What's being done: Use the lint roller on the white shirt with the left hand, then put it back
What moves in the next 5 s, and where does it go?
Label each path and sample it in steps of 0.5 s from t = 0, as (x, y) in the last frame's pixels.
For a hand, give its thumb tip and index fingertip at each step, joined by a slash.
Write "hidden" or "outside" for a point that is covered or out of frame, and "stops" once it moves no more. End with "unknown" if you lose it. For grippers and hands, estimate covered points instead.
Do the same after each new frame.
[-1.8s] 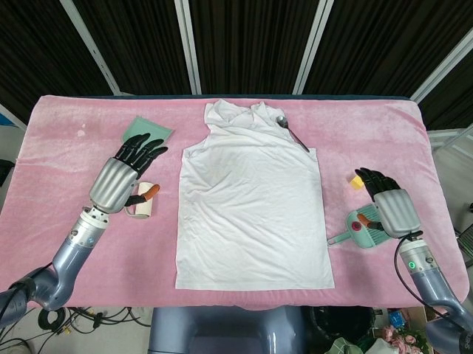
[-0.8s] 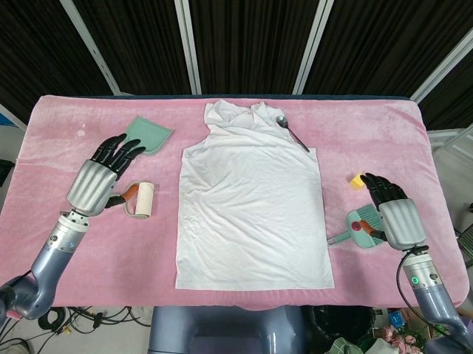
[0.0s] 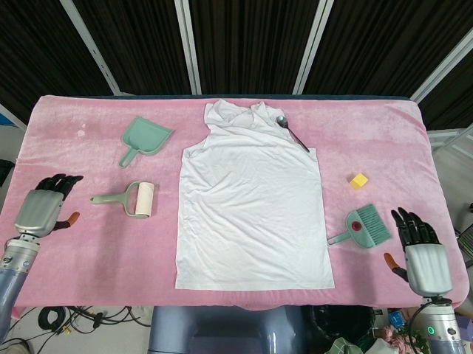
green-handled lint roller: (127, 200) (127, 200) (127, 200) (127, 200) (127, 200) (127, 200) (125, 197) (134, 192) (160, 186) (180, 187) (189, 196)
left robot hand: (78, 213)/(83, 177) (92, 204)/(98, 176) (107, 202)/(112, 180) (111, 203)/(115, 185) (114, 203)/(118, 189) (116, 203)/(119, 191) (116, 201)/(117, 192) (125, 195)/(126, 187) (150, 188)/(153, 180) (169, 190)/(173, 181) (179, 200)/(183, 189)
right robot hand: (385, 254)/(392, 210) (387, 251)/(395, 209) (388, 250)/(397, 207) (389, 249)/(399, 206) (390, 249)/(400, 206) (390, 250)/(400, 206) (389, 250)/(399, 207) (389, 250)/(400, 207) (392, 250)/(404, 206) (394, 249)/(407, 205) (396, 249)/(409, 205)

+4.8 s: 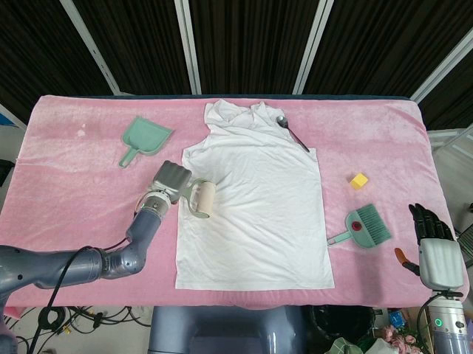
green-handled lint roller: (188, 195) (191, 197) (204, 199) (228, 202) (234, 204) (208, 201) (181, 197) (174, 197) (198, 199) (228, 205) (230, 209)
left robot hand: (177, 199)/(183, 189) (182, 201)/(184, 189) (196, 203)/(196, 189) (222, 207)/(219, 189) (228, 209)/(213, 188) (200, 206)/(185, 184) (172, 203)/(156, 182) (167, 203)/(152, 182) (194, 206)/(177, 183) (224, 211)/(208, 189) (226, 214)/(210, 192)

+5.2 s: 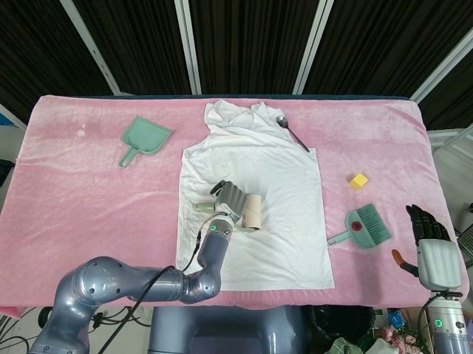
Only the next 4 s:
green-handled lint roller: (231, 210) (195, 209) (171, 204) (158, 198) (138, 195) (132, 199) (129, 203) stops
left robot hand: (227, 215)/(211, 193) (191, 214)/(174, 191) (167, 209)/(149, 187) (149, 204)/(140, 187) (126, 204)/(130, 189) (119, 211)/(131, 186) (112, 215)/(129, 179) (89, 215)/(99, 171) (61, 220)/(62, 172)
right robot hand: (392, 250)/(406, 206) (391, 250)/(405, 206) (389, 251)/(401, 208) (387, 252)/(398, 209) (386, 253)/(397, 209) (387, 252)/(399, 209) (387, 252)/(400, 208) stops

